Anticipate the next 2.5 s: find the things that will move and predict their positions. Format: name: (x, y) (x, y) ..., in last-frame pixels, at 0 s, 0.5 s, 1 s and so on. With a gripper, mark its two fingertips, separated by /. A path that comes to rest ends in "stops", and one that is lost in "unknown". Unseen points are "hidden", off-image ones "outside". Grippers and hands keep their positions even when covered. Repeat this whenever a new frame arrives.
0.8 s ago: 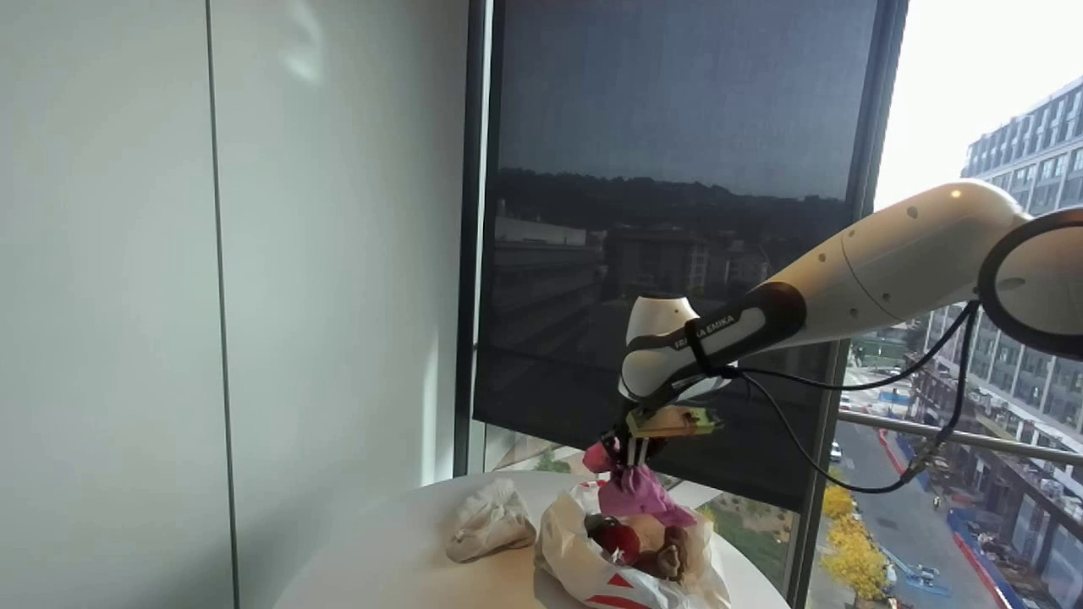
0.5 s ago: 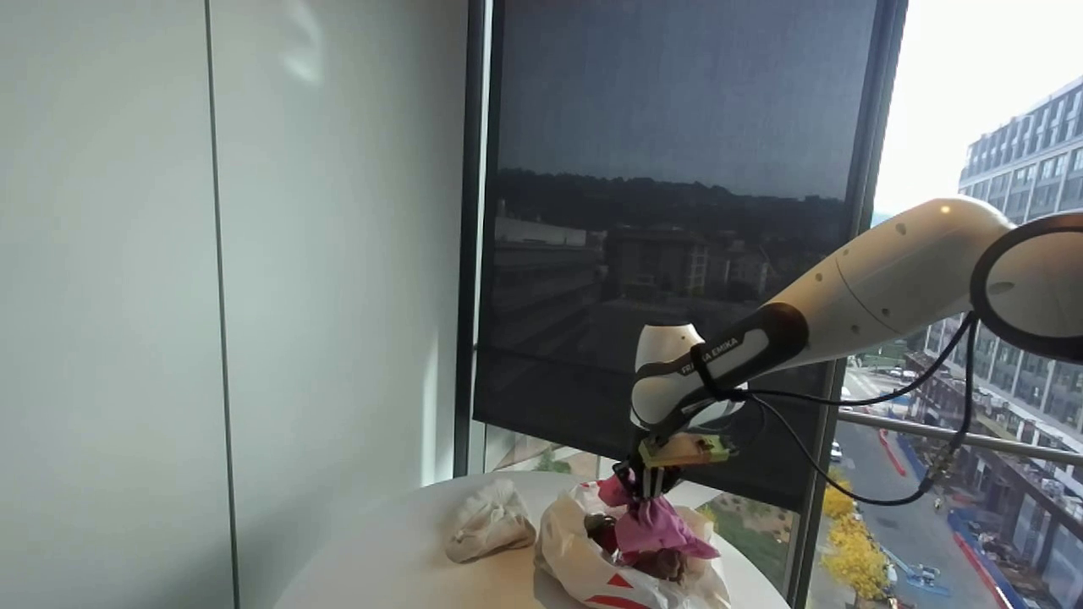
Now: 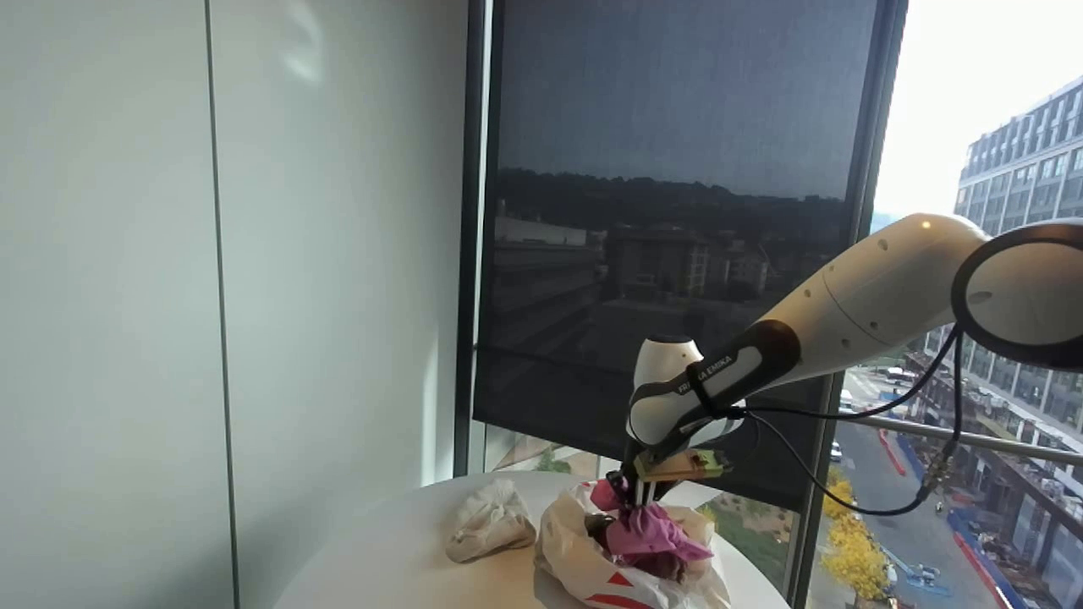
gripper: (638, 515)/(632, 516) (635, 535)/(630, 536) (621, 548)/(616, 549) (613, 553)/(609, 555) (616, 519)/(594, 527) (635, 471)/(599, 484)

